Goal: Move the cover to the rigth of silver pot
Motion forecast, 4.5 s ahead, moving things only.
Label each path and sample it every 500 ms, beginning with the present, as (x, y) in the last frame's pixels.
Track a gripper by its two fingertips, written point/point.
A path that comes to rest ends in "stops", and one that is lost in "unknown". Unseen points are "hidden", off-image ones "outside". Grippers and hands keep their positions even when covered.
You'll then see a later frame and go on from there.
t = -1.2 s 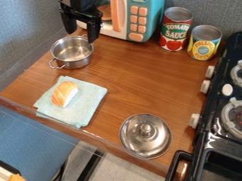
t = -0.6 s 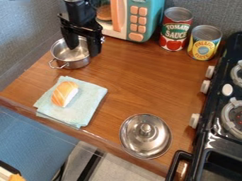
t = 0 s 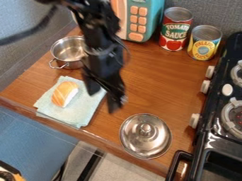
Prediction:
silver pot lid: (146, 136) (146, 136) (146, 136) (147, 134) (150, 122) (153, 91) (150, 66) (142, 62) (139, 64) (137, 65)
black robot gripper: (92, 95)/(112, 113) (119, 115)/(141, 138) (128, 122)/(148, 142) (137, 125)/(150, 138) (144, 117)/(152, 123) (147, 88)/(156, 92) (144, 63)/(153, 65) (136, 53)/(149, 56) (131, 44)/(151, 48) (127, 37)/(152, 42)

